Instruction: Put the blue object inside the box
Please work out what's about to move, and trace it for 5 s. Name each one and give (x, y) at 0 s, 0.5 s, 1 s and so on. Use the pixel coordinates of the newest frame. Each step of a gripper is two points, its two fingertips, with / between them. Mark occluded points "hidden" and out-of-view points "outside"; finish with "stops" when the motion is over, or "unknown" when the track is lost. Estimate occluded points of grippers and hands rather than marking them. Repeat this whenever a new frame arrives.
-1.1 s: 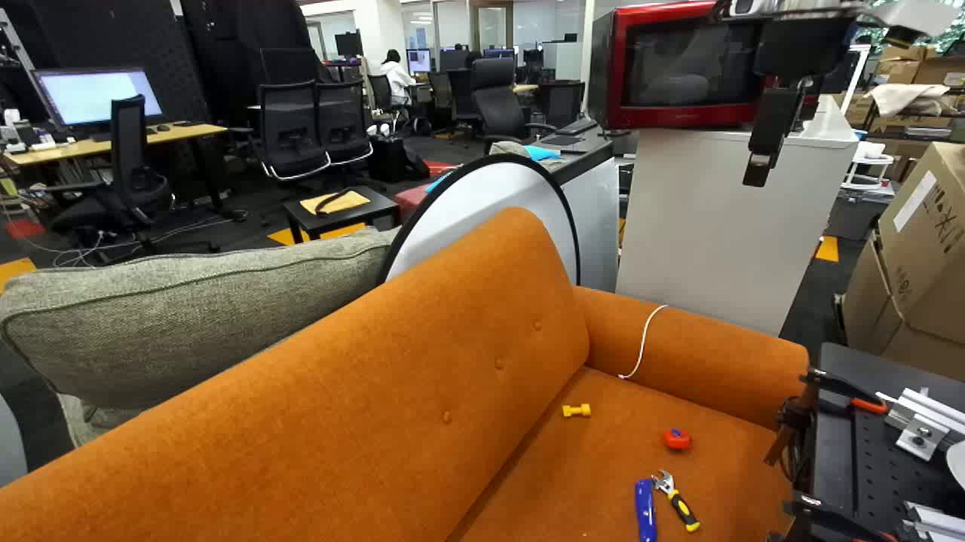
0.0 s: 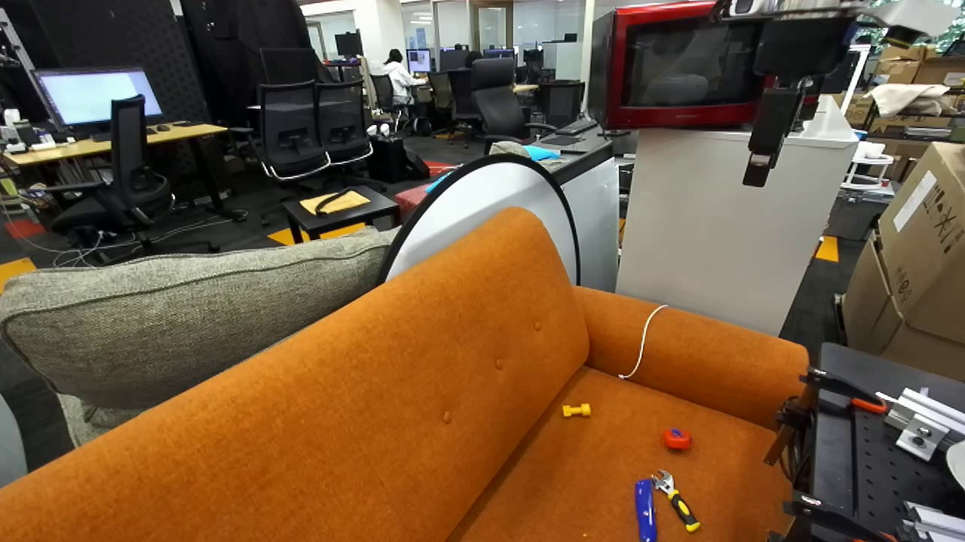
gripper: (761, 165)/(752, 182) (757, 169)/(747, 185) (716, 216)/(701, 236) (702, 230)/(684, 250) (702, 268)/(687, 286) (693, 325)/(676, 346) (689, 322)/(672, 343) (662, 342)/(636, 357) (647, 391)/(615, 404) (645, 387)/(613, 400) (658, 438)/(623, 448)

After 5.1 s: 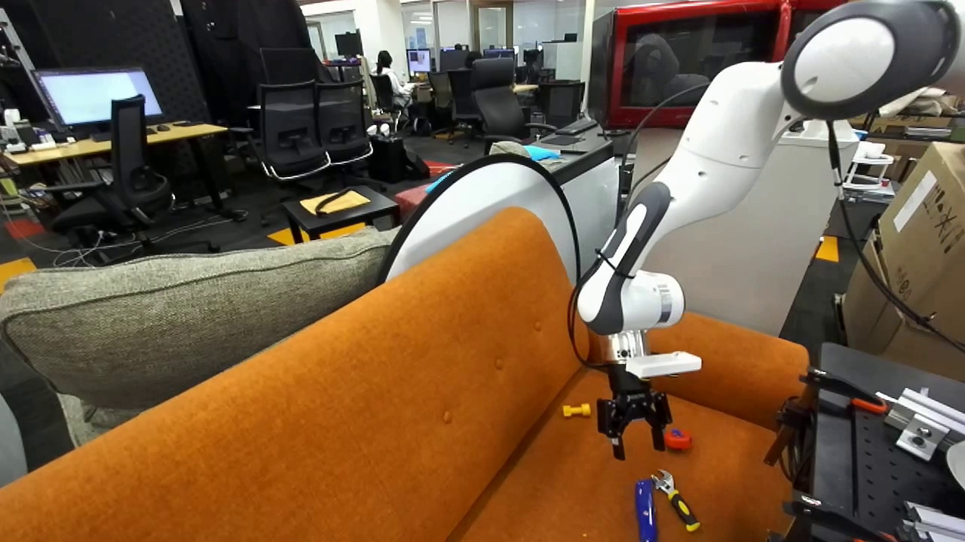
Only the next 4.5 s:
blue stapler: (645, 512) (645, 512) (645, 512) (645, 512) (643, 512) (641, 512) (638, 510) (612, 491) hidden hidden
gripper: (658, 447)/(623, 456) (653, 468)/(616, 476) (655, 473)/(618, 481) (664, 498)/(623, 503) (659, 507)/(622, 509) (656, 511)/(626, 512) (649, 512)/(630, 513) (622, 490)/(605, 491) (582, 504)/(565, 508) outside

